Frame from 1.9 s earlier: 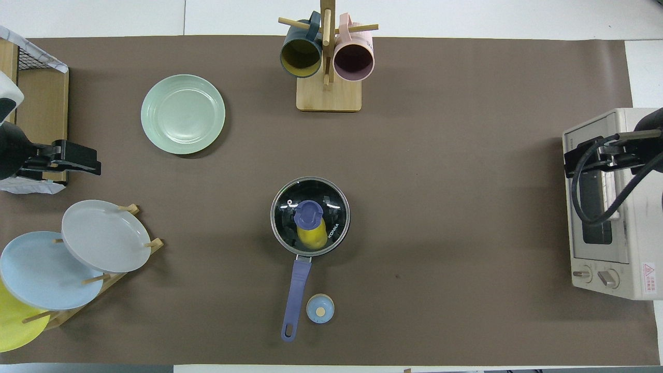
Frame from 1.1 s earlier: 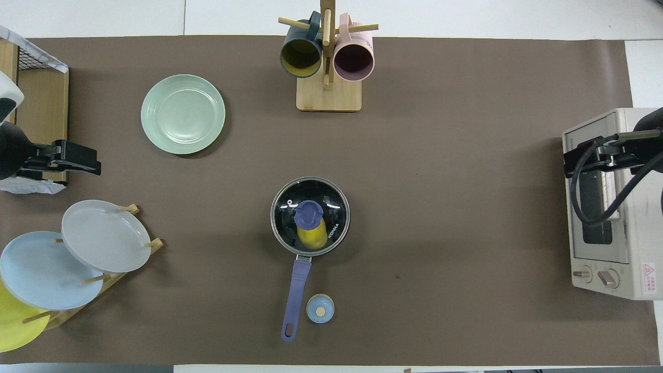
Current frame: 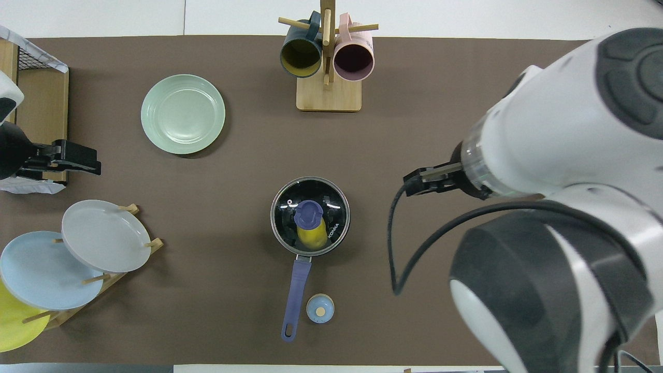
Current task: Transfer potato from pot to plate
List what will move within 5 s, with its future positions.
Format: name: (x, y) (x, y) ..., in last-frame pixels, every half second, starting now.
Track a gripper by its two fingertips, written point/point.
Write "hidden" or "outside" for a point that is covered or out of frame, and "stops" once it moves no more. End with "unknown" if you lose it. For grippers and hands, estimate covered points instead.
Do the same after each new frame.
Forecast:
glass lid with blue knob: (310, 216) (310, 216) (310, 216) (310, 216) (310, 216) (310, 216) (310, 216) (311, 216) hidden (466, 164) (494, 172)
robot's left gripper: (94, 167)/(39, 173) (94, 167)/(39, 173) (94, 167)/(39, 173) (94, 167)/(39, 173) (94, 167)/(39, 173) (94, 167)/(39, 173) (95, 168)/(39, 173) (92, 168)/(36, 173) (114, 167)/(58, 172) (257, 197)/(209, 198) (317, 210)/(278, 211)
robot's right gripper: (474, 176)/(418, 187) (330, 206)/(283, 218) (320, 205)/(280, 218) (319, 206)/(280, 218) (319, 205)/(290, 214) (325, 201)/(286, 214) (321, 204)/(292, 214) (314, 203)/(297, 209) (372, 167)/(355, 175) (477, 149)/(461, 157) (499, 162)/(484, 168)

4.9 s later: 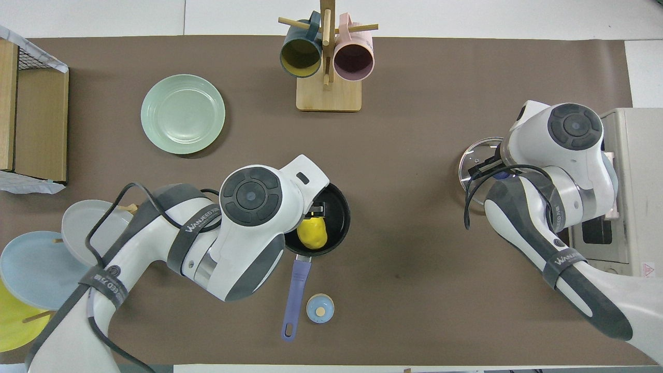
yellow potato: (312, 229) (312, 229) (312, 229) (313, 229) (313, 228) (304, 220) (251, 182) (185, 135) (169, 117) (178, 120) (180, 123)
robot's left gripper: (313, 210)/(273, 210) (321, 214)/(283, 217) (324, 218)/(287, 223) (330, 221)/(294, 225) (325, 222)/(300, 225) (316, 213)/(291, 218) (273, 171)/(242, 179) (180, 116)/(150, 121) (180, 104)/(155, 103) (192, 118)/(169, 116) (188, 113)/(152, 110)
robot's right gripper: (500, 161)/(485, 167) (500, 163)/(480, 171) (554, 143)/(508, 155) (591, 159)/(533, 173) (608, 168)/(547, 176) (618, 182)/(556, 189) (632, 184)/(570, 188) (626, 183)/(565, 187) (624, 179)/(564, 182) (630, 178)/(570, 181) (633, 179)/(573, 181)

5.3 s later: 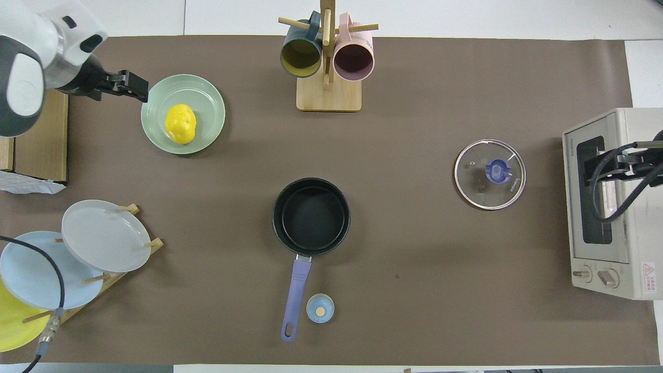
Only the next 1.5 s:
robot's left gripper: (142, 96)/(98, 95) (72, 123)/(15, 123) (95, 168)/(43, 171) (86, 172)/(30, 173)

